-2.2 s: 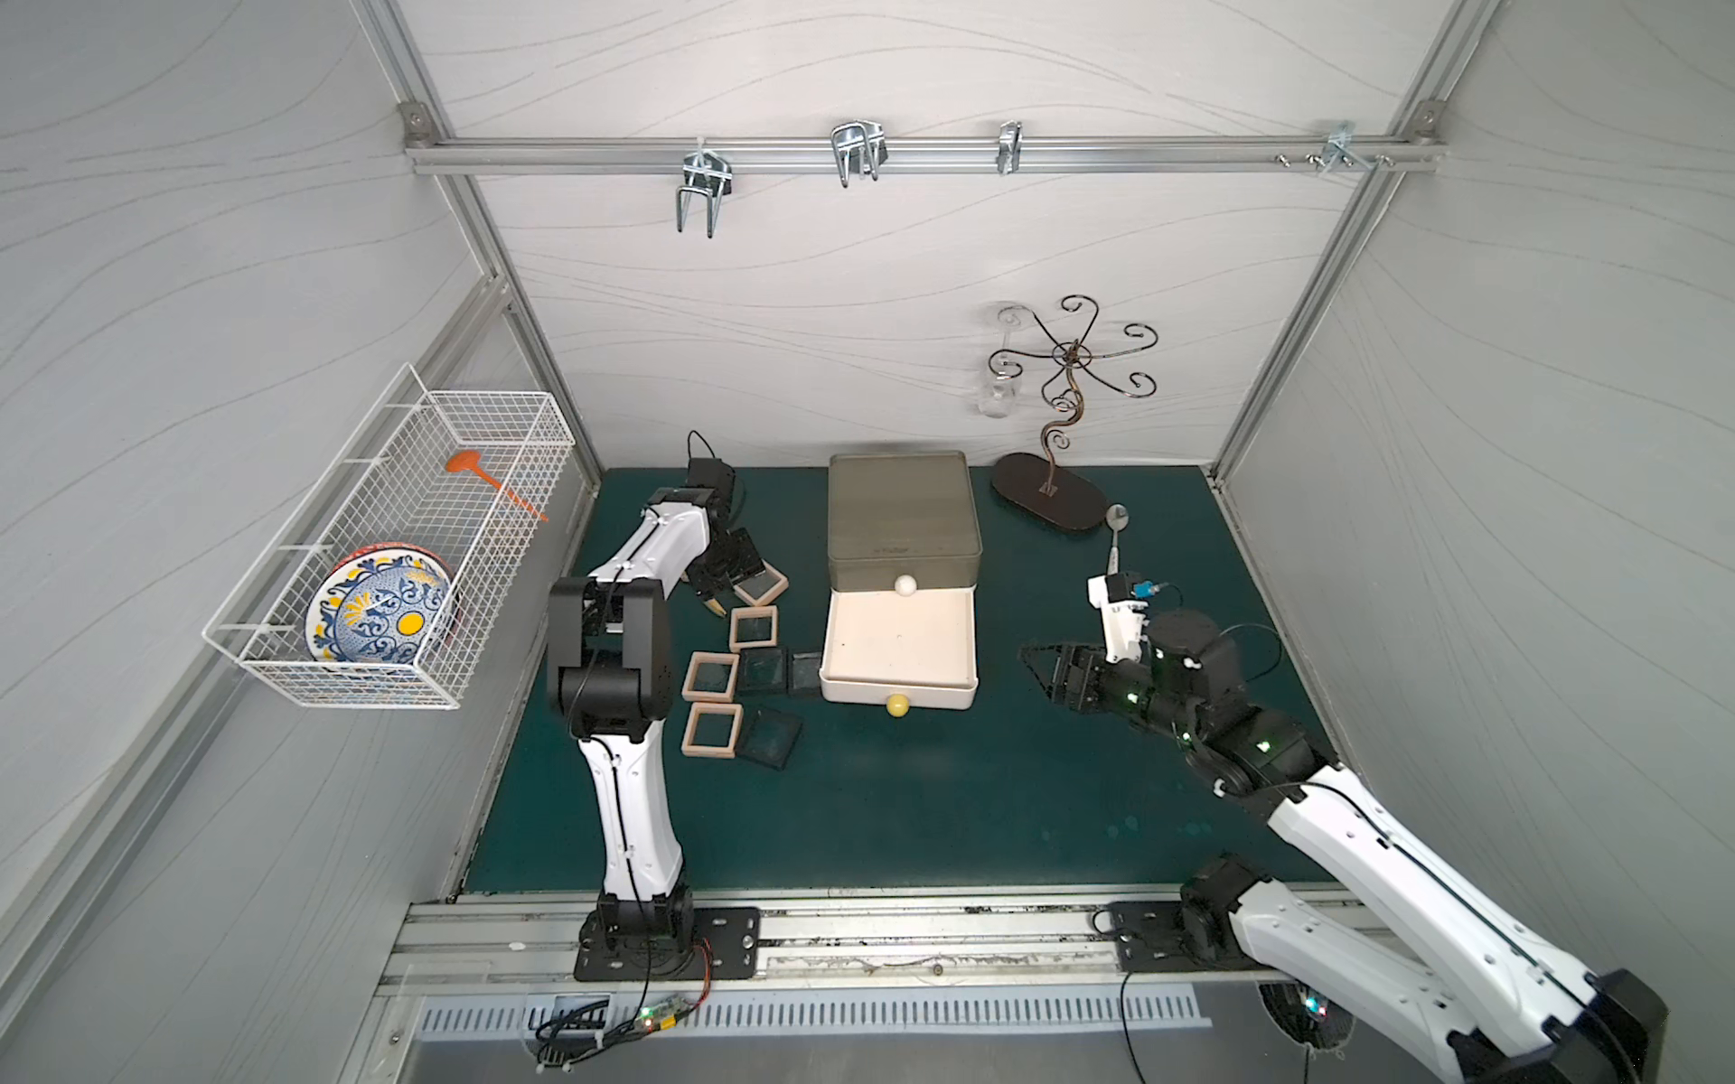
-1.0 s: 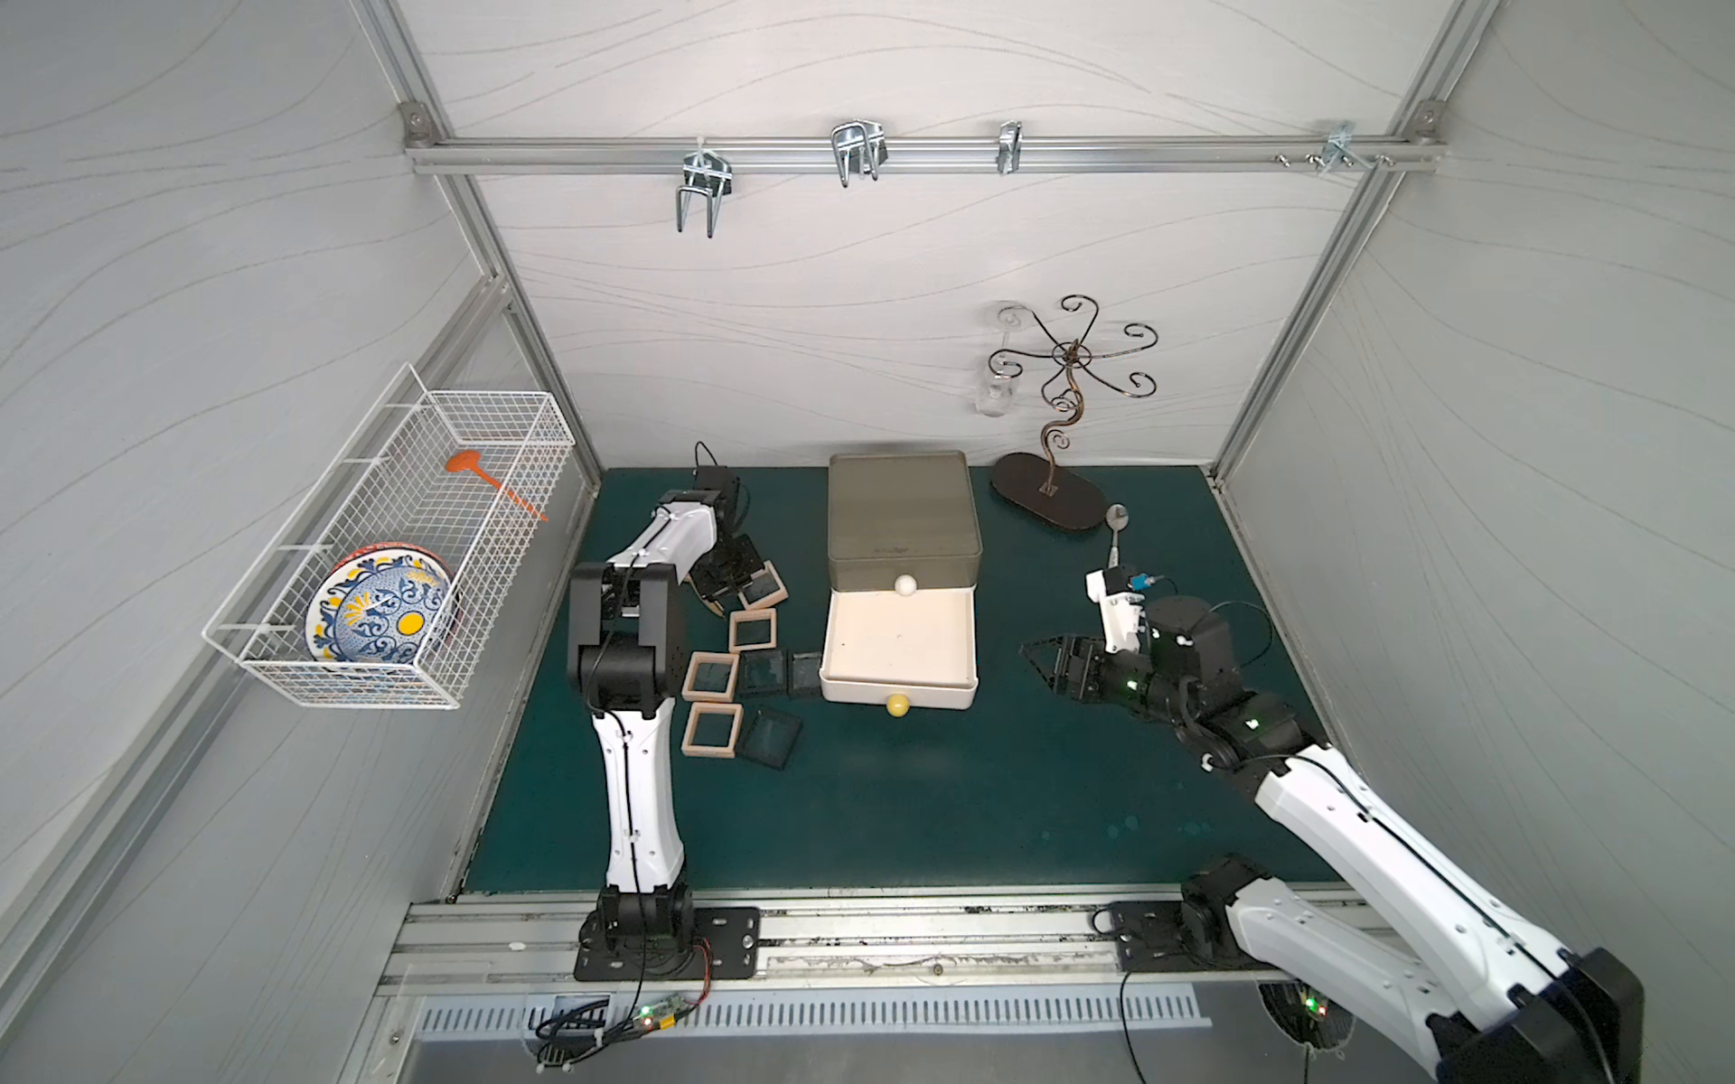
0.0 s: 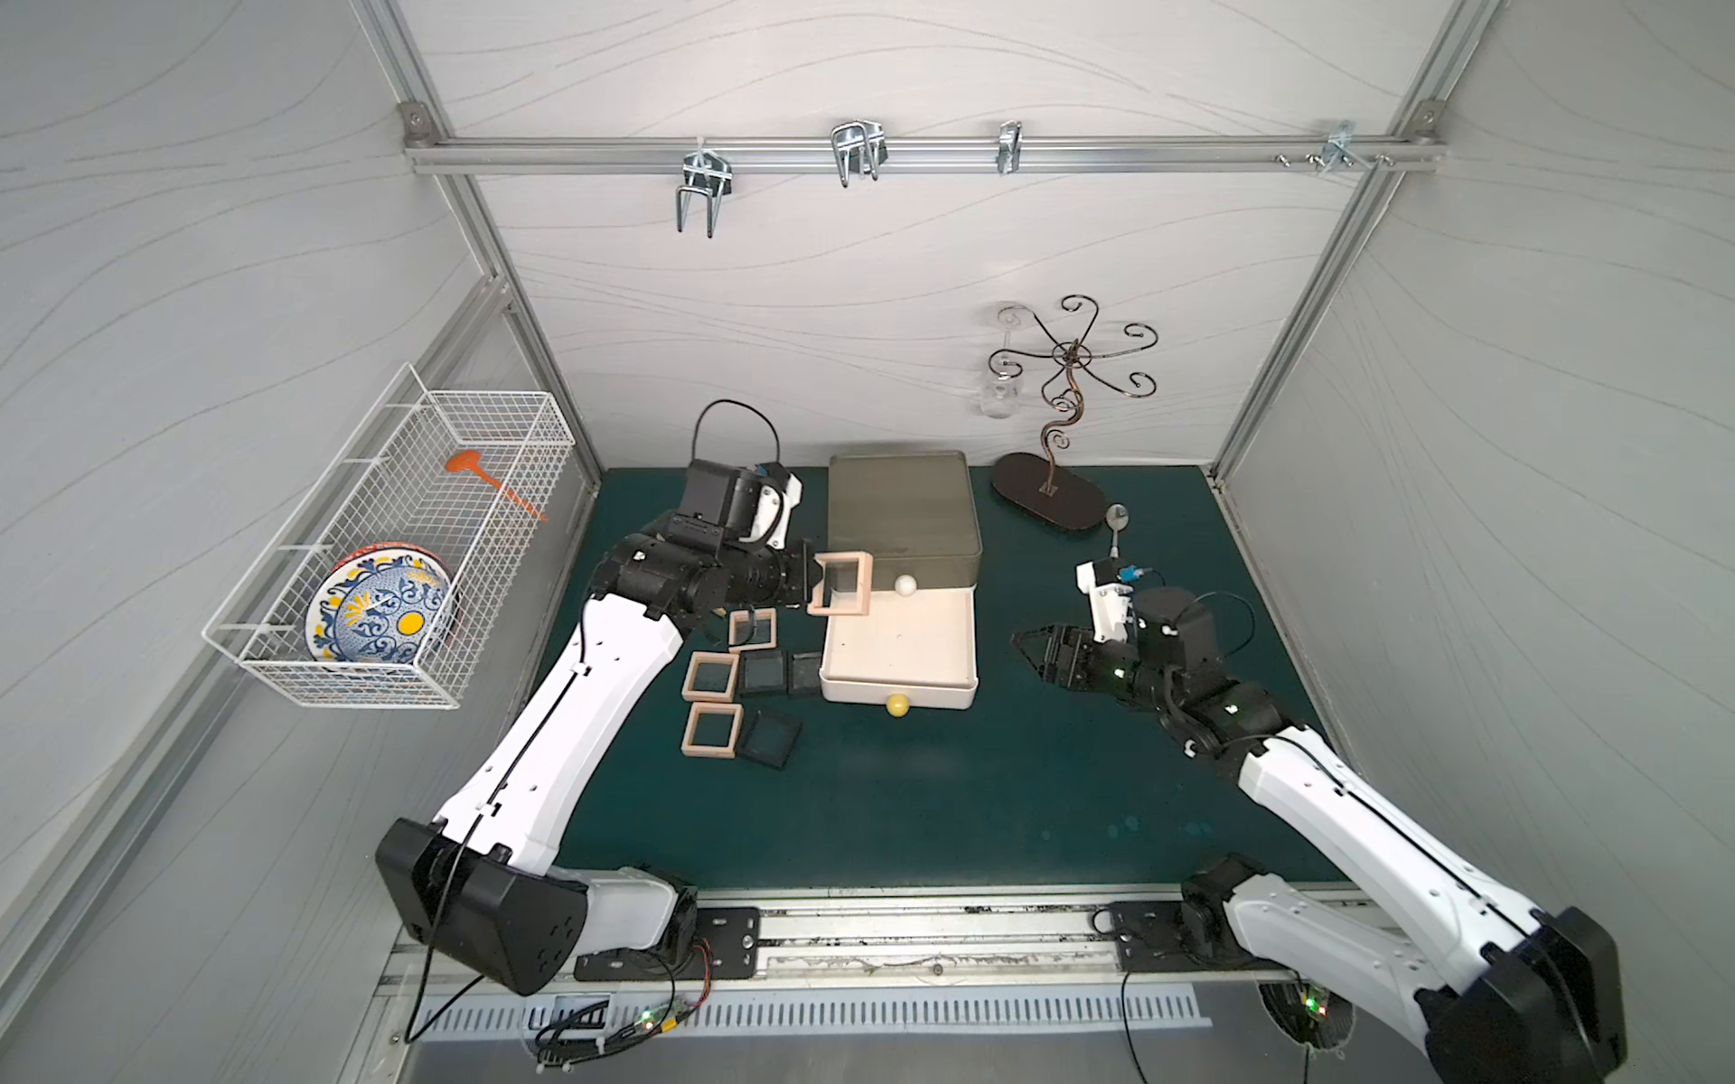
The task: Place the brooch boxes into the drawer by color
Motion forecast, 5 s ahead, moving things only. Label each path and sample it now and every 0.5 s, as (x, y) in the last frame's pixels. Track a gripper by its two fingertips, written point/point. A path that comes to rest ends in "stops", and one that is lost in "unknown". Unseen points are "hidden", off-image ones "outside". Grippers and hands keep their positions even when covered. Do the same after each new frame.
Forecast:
pink brooch box: (840, 583) (870, 626) (870, 628) (871, 644) stops
pink brooch box: (754, 629) hidden hidden hidden hidden hidden (754, 629) (754, 629) (754, 628) (755, 618) (785, 581)
left gripper: (821, 575)/(819, 588) (857, 615)/(854, 631) (861, 620)/(858, 636) (865, 625)/(858, 648) (844, 610)/(833, 643) (791, 591)/(773, 619) (762, 594)/(739, 616) (759, 610)/(734, 632) (753, 616)/(730, 639) (752, 613)/(739, 629) (778, 575)/(772, 591)

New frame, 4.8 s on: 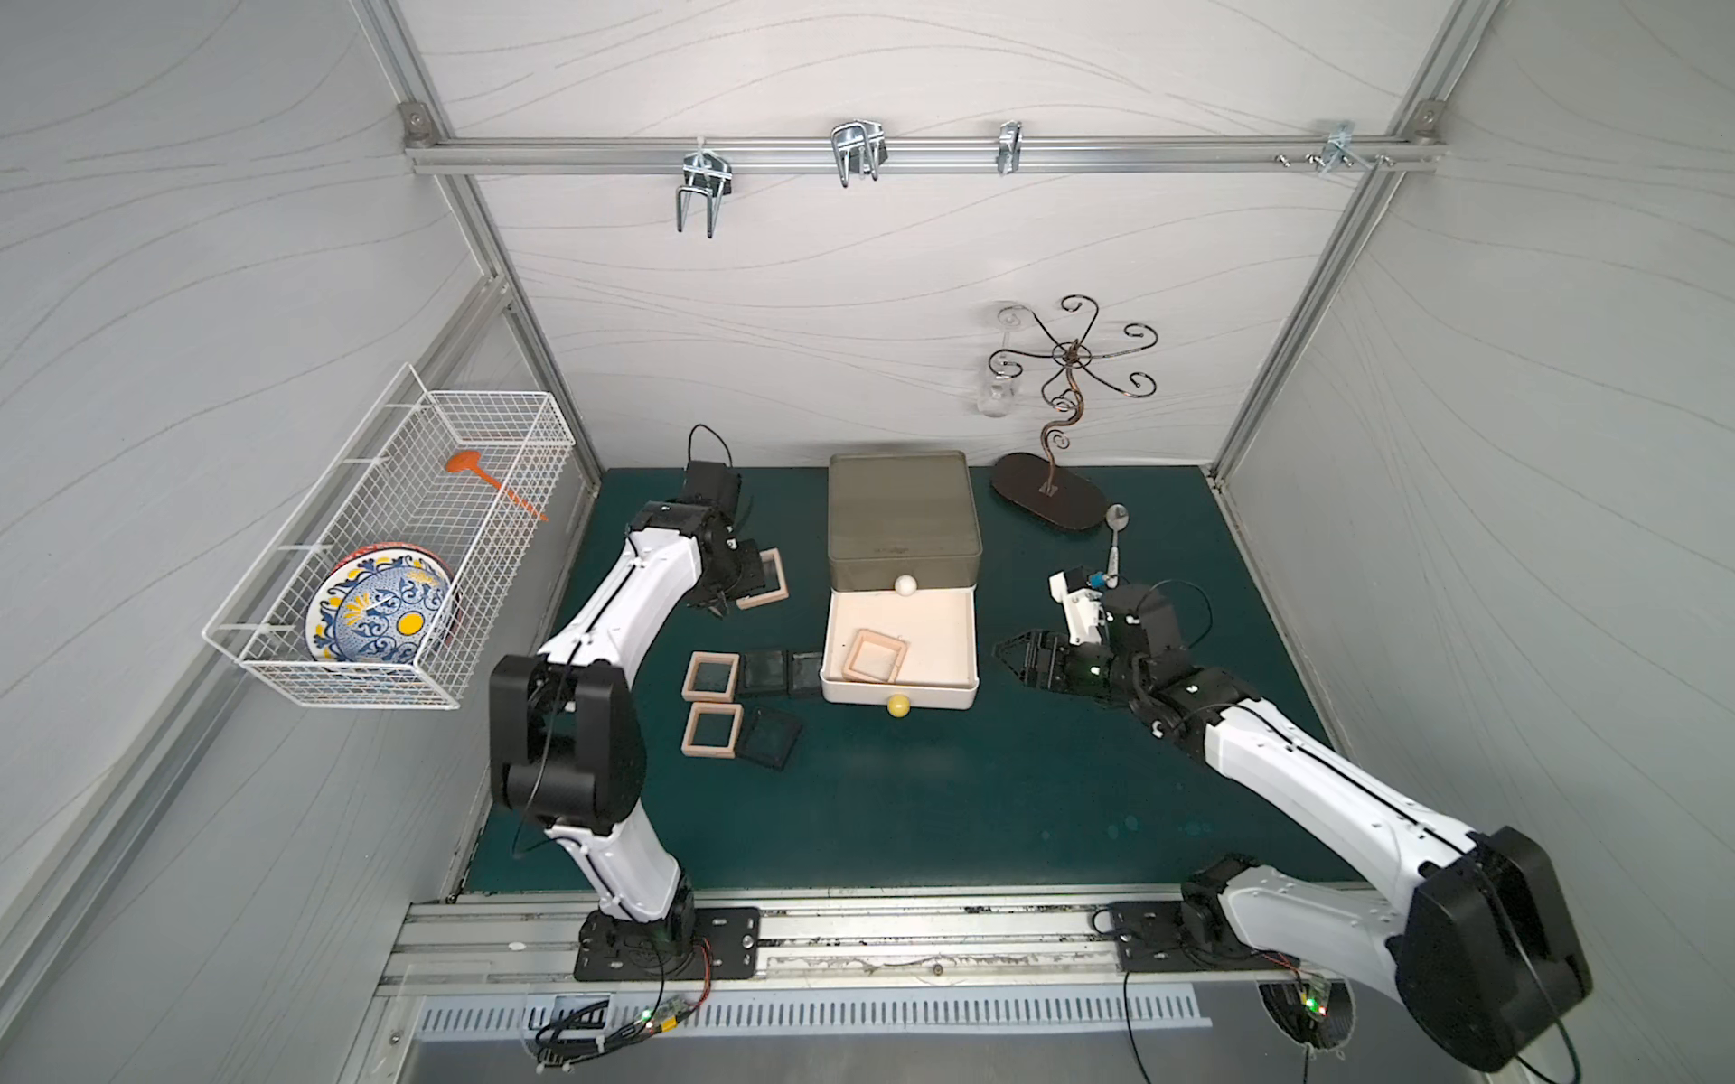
pink brooch box: (759, 577) (836, 589) (873, 617) (878, 634) (870, 642) stops
pink brooch box: (710, 675) (710, 675) (710, 675) (710, 675) (710, 675) (710, 675) (710, 675) (710, 675) (710, 675) (708, 673) (711, 629)
left gripper: (756, 572)/(748, 588) (822, 581)/(818, 597) (861, 611)/(856, 627) (872, 624)/(866, 641) (873, 618)/(865, 656) (808, 610)/(792, 642) (721, 650)/(697, 677) (713, 659)/(689, 686) (716, 661)/(691, 686) (711, 663)/(696, 681) (709, 624)/(698, 640)

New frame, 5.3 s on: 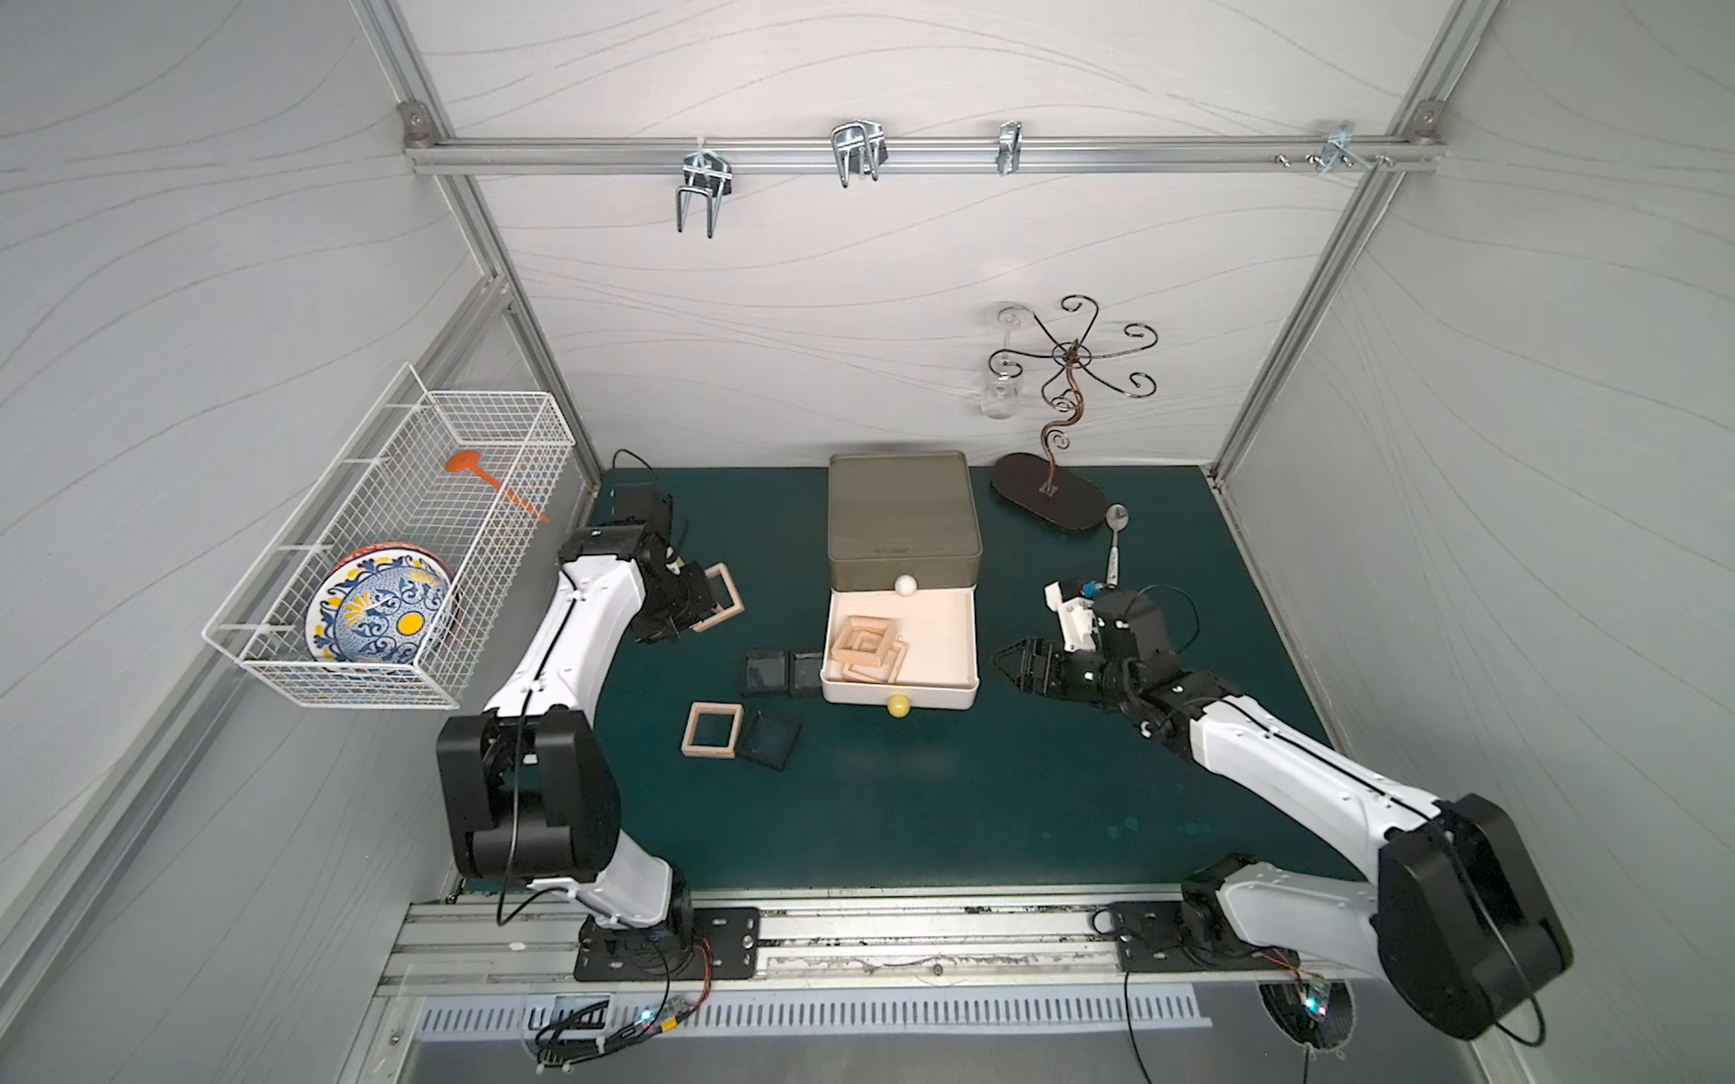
pink brooch box: (713, 596) (829, 577) (912, 609) (950, 649) (941, 655) stops
black brooch box: (770, 737) (770, 737) (770, 737) (770, 737) (770, 737) (770, 737) (770, 737) (770, 737) (773, 739) (791, 747) (813, 757)
left gripper: (708, 593)/(699, 610) (814, 574)/(812, 590) (896, 603)/(892, 619) (945, 641)/(939, 657) (948, 639)/(939, 667) (941, 631)/(930, 669) (853, 654)/(834, 687) (735, 707)/(707, 736) (728, 725)/(705, 755) (721, 730)/(705, 751) (714, 723)/(704, 737)
right gripper: (998, 650)/(1006, 683) (1006, 641)/(1014, 673) (1018, 634)/(1026, 667) (1027, 636)/(1035, 669) (1032, 641)/(1040, 674) (1034, 642)/(1042, 675) (1035, 644)/(1043, 677) (1030, 649)/(1038, 681) stops

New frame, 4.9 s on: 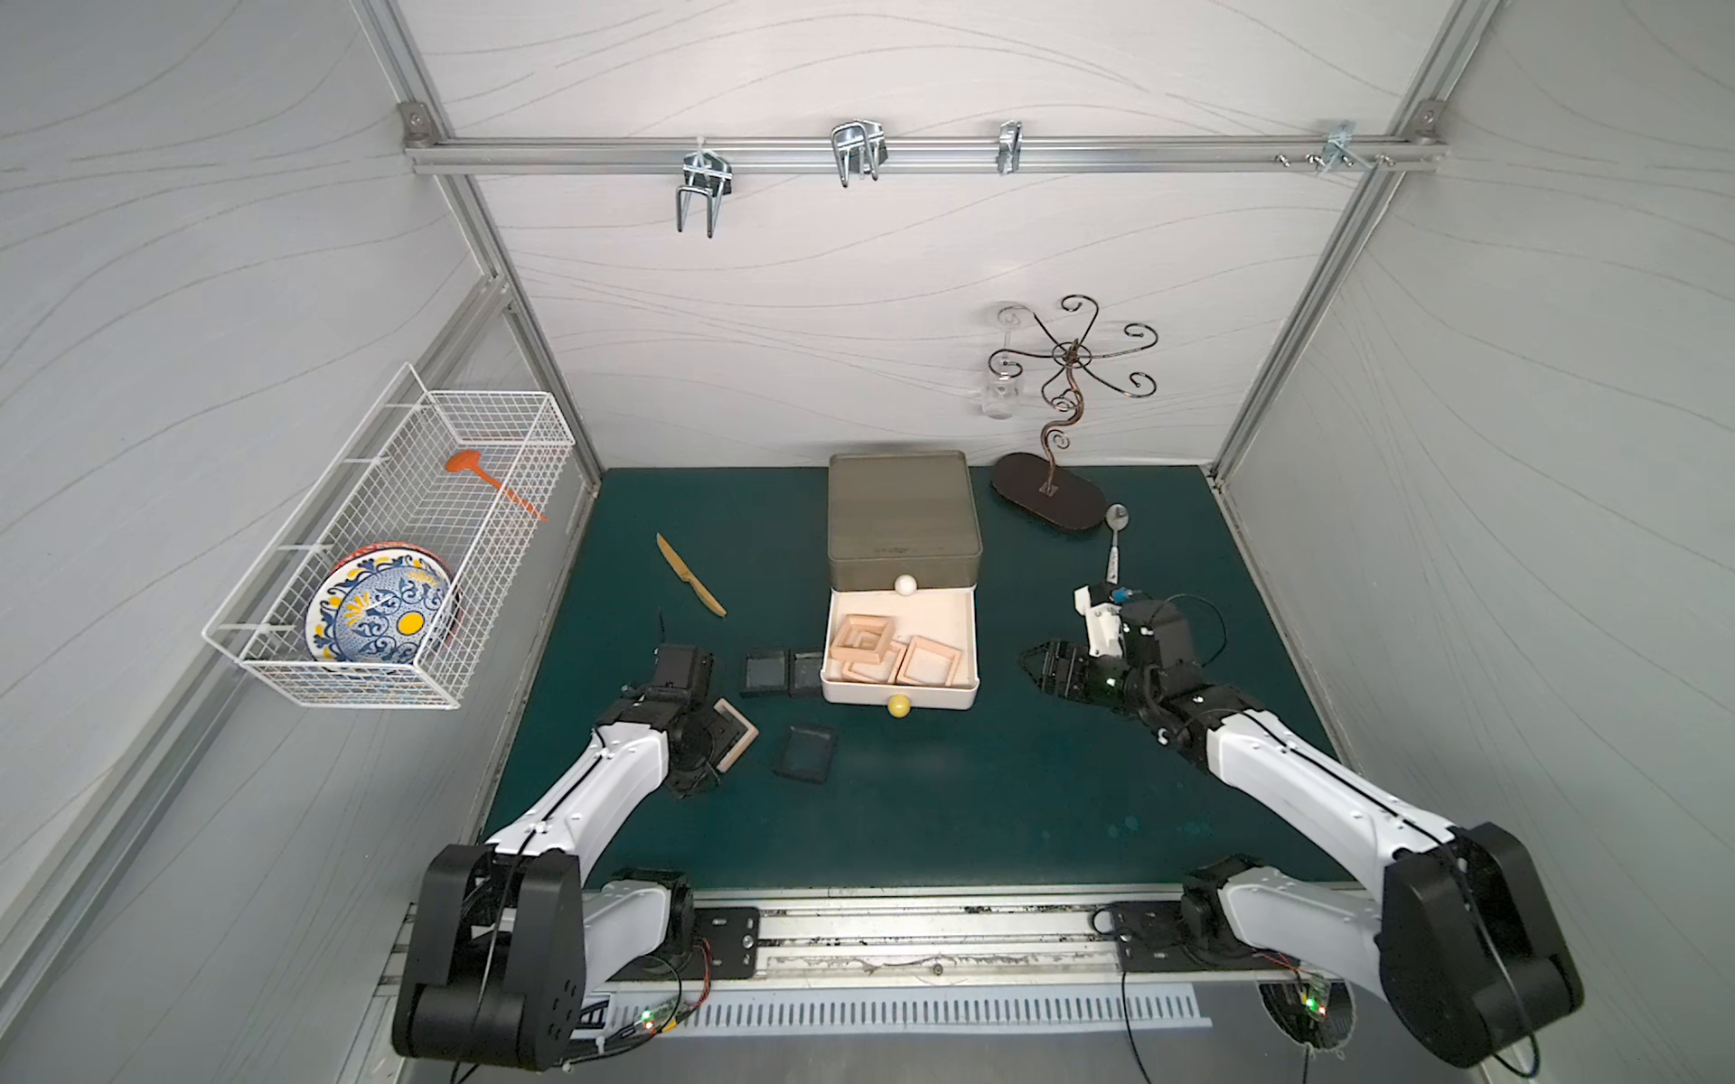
pink brooch box: (724, 734) (718, 675) (840, 616) (934, 624) (940, 631) (936, 639) (930, 648) (930, 648) (932, 645) (935, 633) (935, 615)
black brooch box: (805, 753) (843, 770) stops
left gripper: (716, 734)/(705, 748) (708, 677)/(699, 691) (827, 617)/(825, 633) (928, 618)/(926, 635) (938, 625)/(935, 642) (938, 627)/(935, 650) (930, 615)/(922, 653) (864, 596)/(855, 631) (786, 609)/(775, 641) (777, 619)/(766, 652) (767, 623)/(756, 656)
right gripper: (1022, 653)/(1030, 686) (1022, 653)/(1030, 686) (1023, 649)/(1031, 682) (1026, 649)/(1034, 681) (1028, 651)/(1036, 684) (1028, 655)/(1036, 687) (1010, 667)/(1018, 699) (976, 696)/(985, 723) (944, 704)/(954, 723) (935, 680)/(944, 698) (935, 661)/(946, 677)

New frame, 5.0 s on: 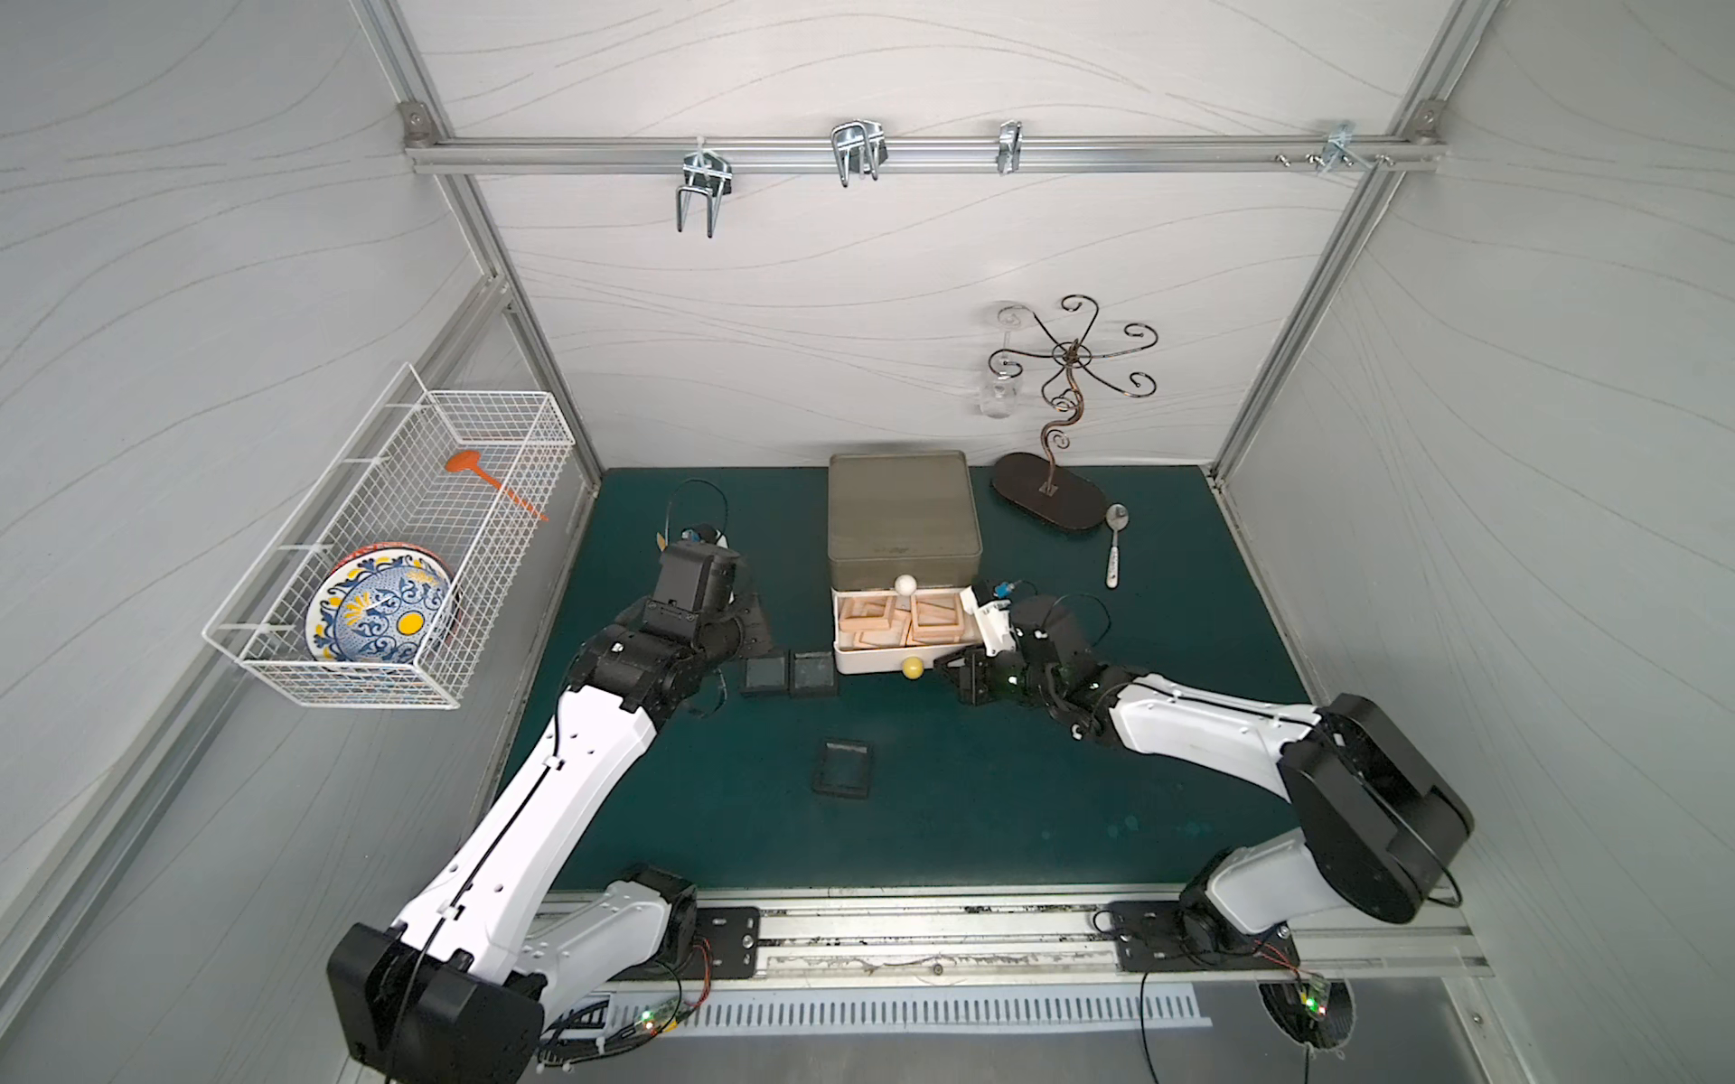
white drawer with yellow knob: (905, 626) (905, 610) (905, 607) (904, 601) stops
right gripper: (935, 661)/(946, 677) (957, 627)/(965, 644) (974, 623)/(982, 641) (957, 620)/(965, 636) (952, 618)/(962, 635) (933, 641)/(944, 662) (908, 653)/(911, 676) (922, 645)/(903, 664) (919, 630)/(897, 641) stops

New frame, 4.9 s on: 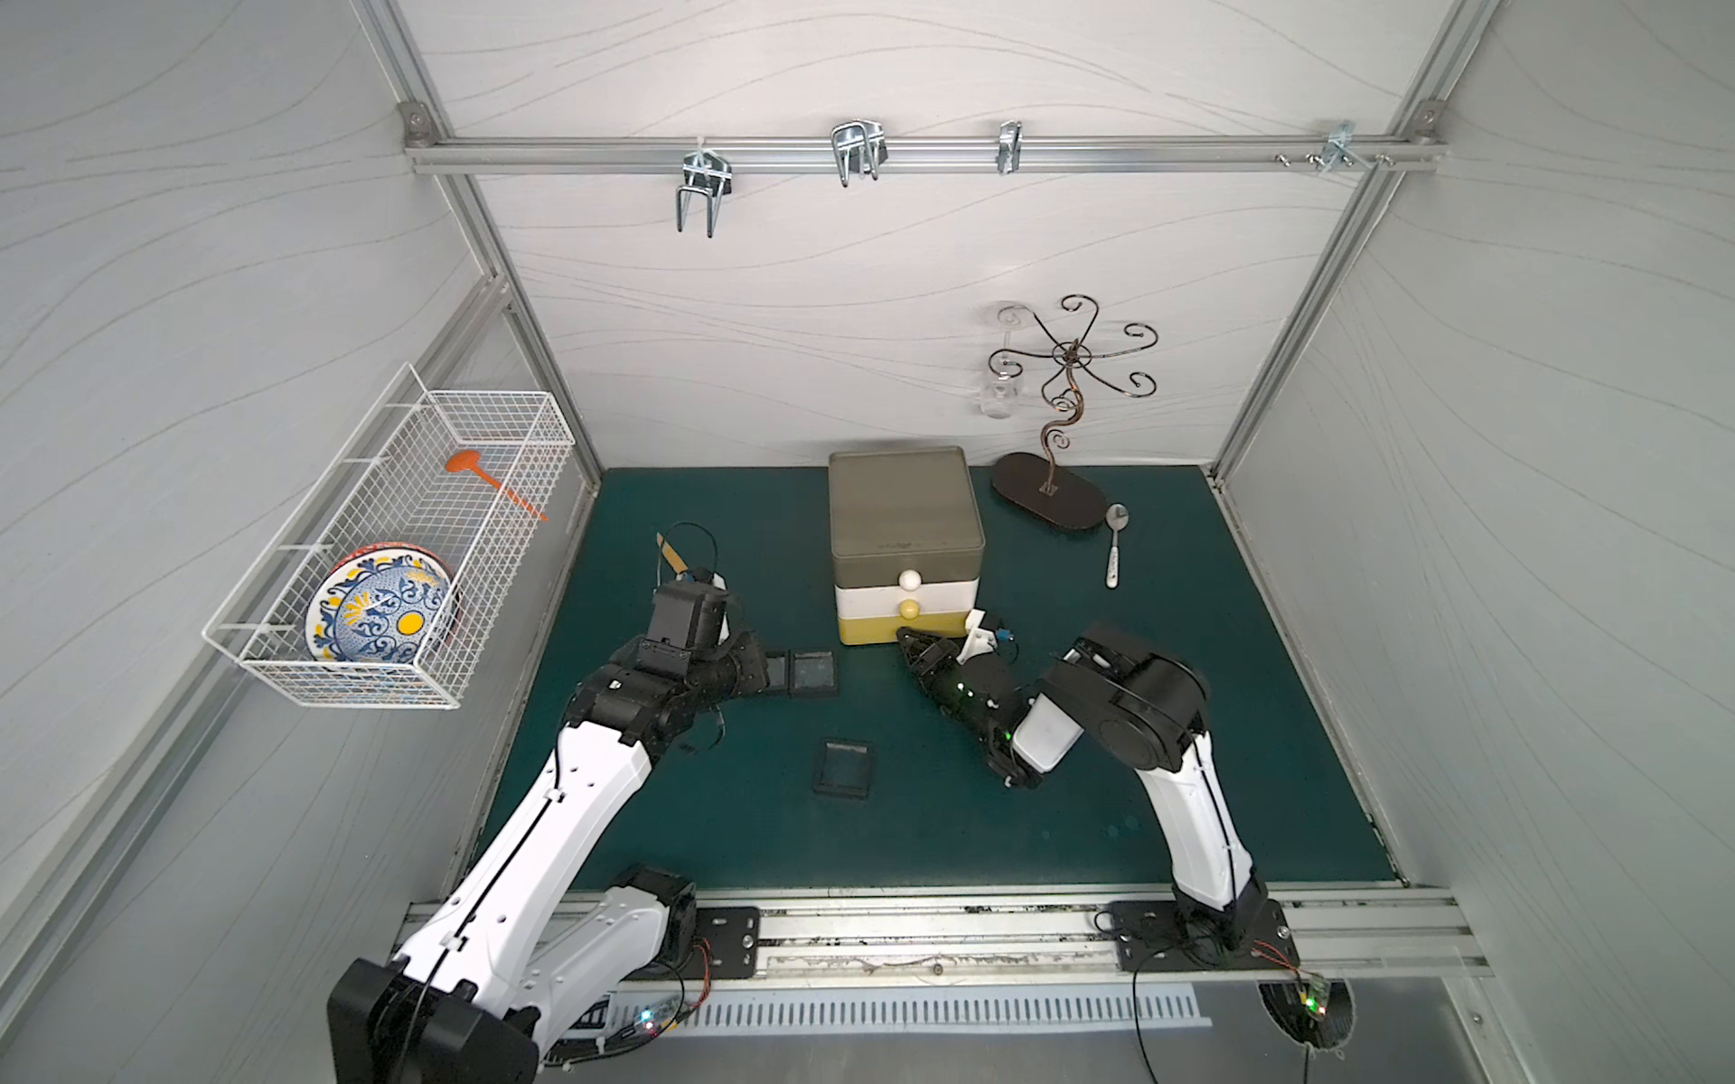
yellow drawer: (905, 615) (908, 626) (914, 653) stops
left gripper: (762, 656)/(751, 688) (762, 656)/(751, 688) (762, 656)/(751, 688) (763, 663)/(752, 695) (767, 680)/(753, 712) (808, 713)/(795, 748) (838, 723)/(820, 758) (838, 724)/(821, 759) (841, 728)/(824, 762) (842, 740)/(829, 762) (835, 743)/(824, 762)
right gripper: (911, 631)/(900, 637) (916, 648)/(905, 653) (922, 686)/(911, 691) (923, 699)/(911, 706) (920, 699)/(904, 709) (967, 636)/(974, 680) (1005, 625)/(1018, 679) (1015, 630)/(1027, 684) stops

